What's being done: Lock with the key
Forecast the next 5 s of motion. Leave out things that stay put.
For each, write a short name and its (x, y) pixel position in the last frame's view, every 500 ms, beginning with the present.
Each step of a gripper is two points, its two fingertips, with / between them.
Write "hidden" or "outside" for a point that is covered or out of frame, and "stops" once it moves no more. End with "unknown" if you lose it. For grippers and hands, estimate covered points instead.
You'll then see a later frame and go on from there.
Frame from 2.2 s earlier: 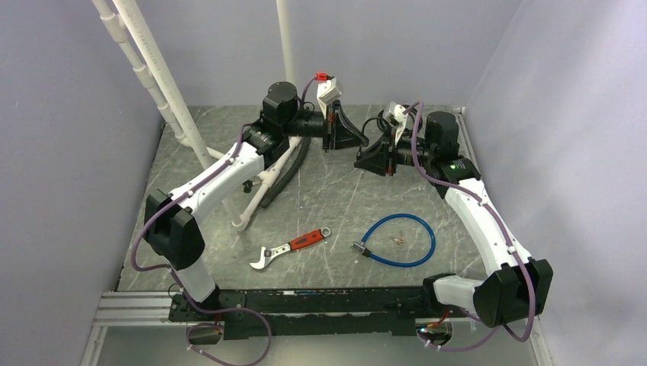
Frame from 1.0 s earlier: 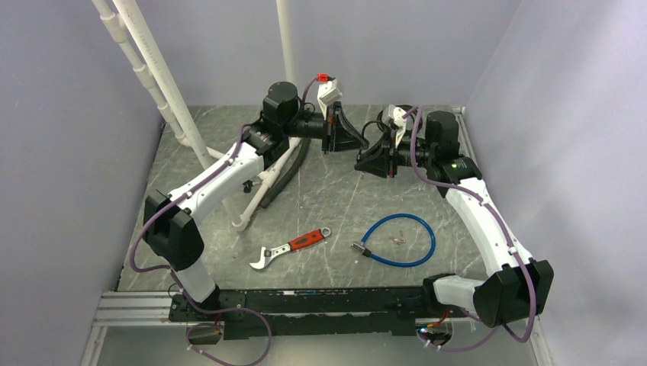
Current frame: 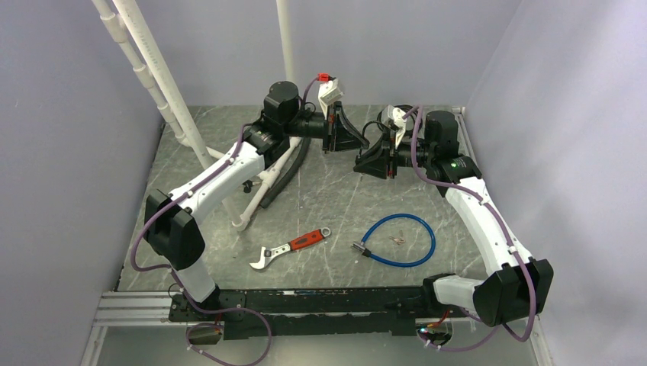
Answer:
black cable padlock: (369, 145) (370, 138) (371, 131) (373, 125) (376, 117) (386, 108) (398, 100) stops
small silver keys: (360, 173) (360, 167) (361, 160) (361, 155) (364, 149) (369, 139) (374, 128) stops
robot's left gripper: (369, 145)/(369, 145) (368, 142)/(368, 142) (366, 140)/(366, 140) (369, 128)/(369, 129) (365, 101)/(367, 115) (353, 127)/(356, 135) (368, 125)/(370, 130) (373, 125)/(374, 128) stops
robot's right gripper: (353, 167)/(354, 162) (353, 161)/(354, 156) (352, 155)/(353, 151) (353, 144)/(355, 141) (355, 138)/(357, 134) (368, 119)/(371, 118) stops

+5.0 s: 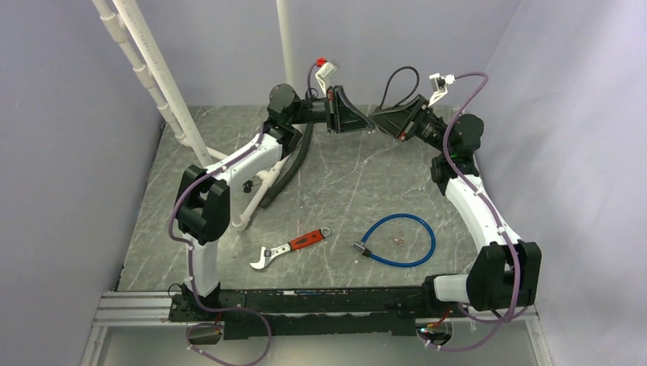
black cable padlock: (396, 96) (401, 86) (397, 94) (373, 125) (370, 128) (368, 128) (361, 117) (354, 103) stops
small silver keys: (373, 127) (377, 123) (378, 129) (364, 160) (362, 163) (361, 164) (360, 153) (359, 138) stops
robot's left gripper: (374, 126)/(374, 126) (374, 127)/(374, 127) (359, 130)/(359, 137) (362, 117)/(361, 129) (375, 130)/(374, 135) (377, 136)/(377, 136) (369, 115)/(369, 115) (364, 103)/(364, 103) stops
robot's right gripper: (369, 114)/(370, 113) (374, 104)/(375, 103) (376, 107)/(377, 105) (358, 152)/(358, 149) (355, 155)/(355, 152) (355, 155)/(355, 152) (364, 150)/(368, 137) (363, 143)/(365, 133) (356, 135)/(358, 130) (355, 133)/(355, 133) (355, 137)/(355, 137)

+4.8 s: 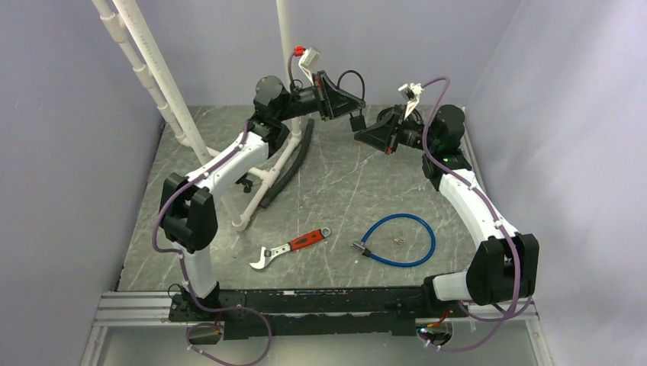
black cable padlock: (354, 104) (357, 107) (359, 109) (357, 110) (356, 109) (354, 101) (354, 107) (353, 119) (348, 133) (344, 148) (342, 163)
small silver keys: (358, 139) (359, 142) (360, 145) (358, 145) (356, 144) (356, 139) (359, 145) (363, 156) (362, 166) (359, 177) (355, 189)
robot's left gripper: (363, 102)/(363, 102) (367, 110)/(367, 110) (368, 107)/(368, 107) (361, 105)/(361, 105) (364, 105)/(364, 105) (364, 97)/(364, 97) (363, 102)/(363, 102) (337, 92)/(346, 114) (351, 139)/(339, 170) (353, 155)/(337, 177) (352, 170)/(344, 179)
robot's right gripper: (355, 135)/(355, 135) (355, 144)/(356, 144) (358, 141)/(358, 141) (353, 139)/(353, 139) (352, 139)/(353, 138) (351, 136)/(351, 135) (353, 139)/(353, 138) (360, 154)/(360, 154) (358, 165)/(358, 165) (350, 179)/(350, 179) (350, 186)/(350, 185)

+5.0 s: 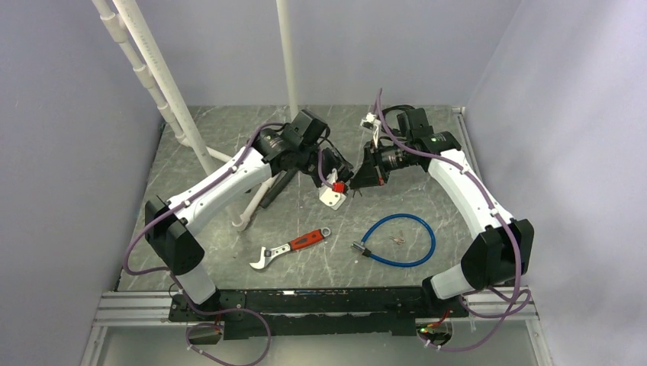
black cable padlock: (342, 164) (340, 159) (338, 147) (339, 144) (338, 147) (339, 148) (340, 150) (339, 149) (345, 144) (350, 140) (349, 137)
small silver keys: (355, 189) (359, 179) (368, 160) (370, 157) (370, 161) (371, 162) (371, 164) (370, 166) (369, 165) (370, 162) (367, 159)
robot's left gripper: (352, 170)/(344, 179) (355, 170)/(350, 179) (364, 149)/(361, 159) (367, 145)/(364, 155) (364, 149)/(361, 159) (367, 153)/(365, 162) (368, 153)/(365, 162) (366, 151)/(364, 161) (364, 147)/(361, 156) (365, 141)/(363, 150) (363, 136)/(361, 145)
robot's right gripper: (350, 186)/(350, 185) (369, 171)/(375, 162) (367, 165)/(371, 156) (367, 166)/(371, 158) (375, 165)/(381, 151) (364, 169)/(367, 160) (370, 170)/(374, 161) (370, 167)/(370, 166) (370, 164)/(370, 163) (371, 162)/(371, 162) (370, 166)/(375, 157)

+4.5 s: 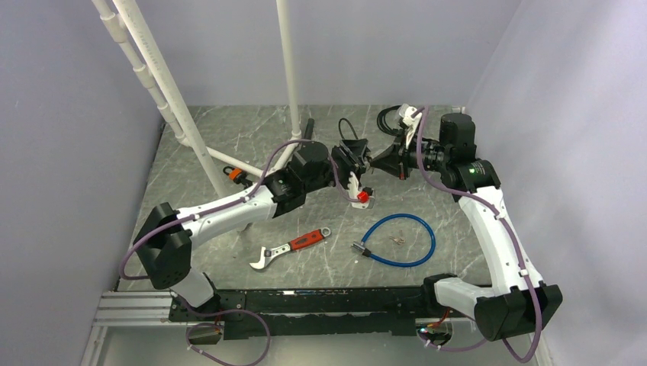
black cable padlock: (351, 140) (348, 136) (346, 133) (346, 133) (347, 133) (347, 134) (347, 134) (349, 139) (353, 146) (355, 154) (353, 155)
small silver keys: (370, 162) (367, 159) (364, 156) (364, 156) (365, 156) (365, 155) (365, 155) (365, 160) (364, 171) (364, 178) (363, 182)
robot's left gripper: (366, 141)/(363, 150) (362, 134)/(360, 143) (361, 131)/(360, 140) (362, 132)/(361, 141) (362, 133)/(360, 142) (363, 135)/(361, 144) (363, 135)/(361, 144) (363, 135)/(361, 144) (367, 151)/(363, 159) (369, 164)/(364, 170) (367, 164)/(362, 170)
robot's right gripper: (370, 163)/(371, 162) (370, 167)/(376, 157) (364, 159)/(370, 149) (362, 154)/(365, 149) (363, 154)/(363, 153) (363, 160)/(368, 152) (364, 154)/(365, 152) (361, 163)/(368, 149) (371, 126)/(388, 118) (345, 136)/(361, 131) (352, 149)/(354, 148)

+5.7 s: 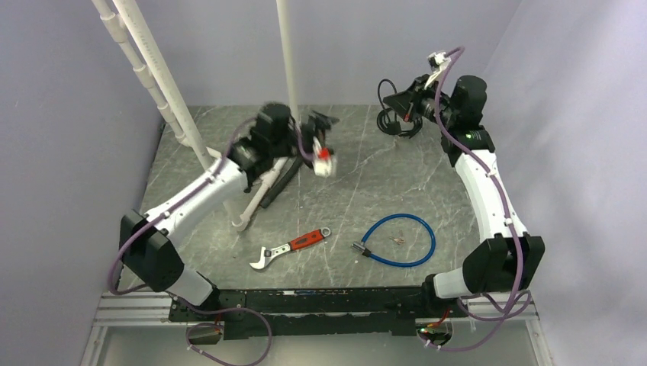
black cable padlock: (390, 107) (373, 130) (365, 145) (365, 152) (366, 153) (367, 154) (371, 145) (389, 112) (413, 82) (410, 84) (405, 85)
small silver keys: (396, 143) (383, 161) (377, 172) (380, 176) (381, 178) (381, 181) (381, 173) (386, 143) (395, 118) (391, 120) (389, 120)
robot's left gripper: (338, 121)/(335, 150) (338, 96)/(336, 115) (351, 125)/(349, 135) (351, 131)/(347, 148) (359, 150)/(358, 155) (358, 148)/(358, 148) (358, 145)/(358, 148) (368, 109)/(372, 133) (382, 121)/(384, 129) (387, 117)/(392, 126) (390, 121)/(396, 130)
robot's right gripper: (384, 98)/(385, 98) (368, 120)/(369, 119) (357, 136)/(357, 136) (358, 143)/(358, 142) (364, 150)/(364, 149) (365, 173)/(370, 156) (368, 169)/(369, 167) (381, 117)/(383, 115) (391, 101)/(392, 100) (388, 101)/(390, 100) (384, 102)/(386, 101)

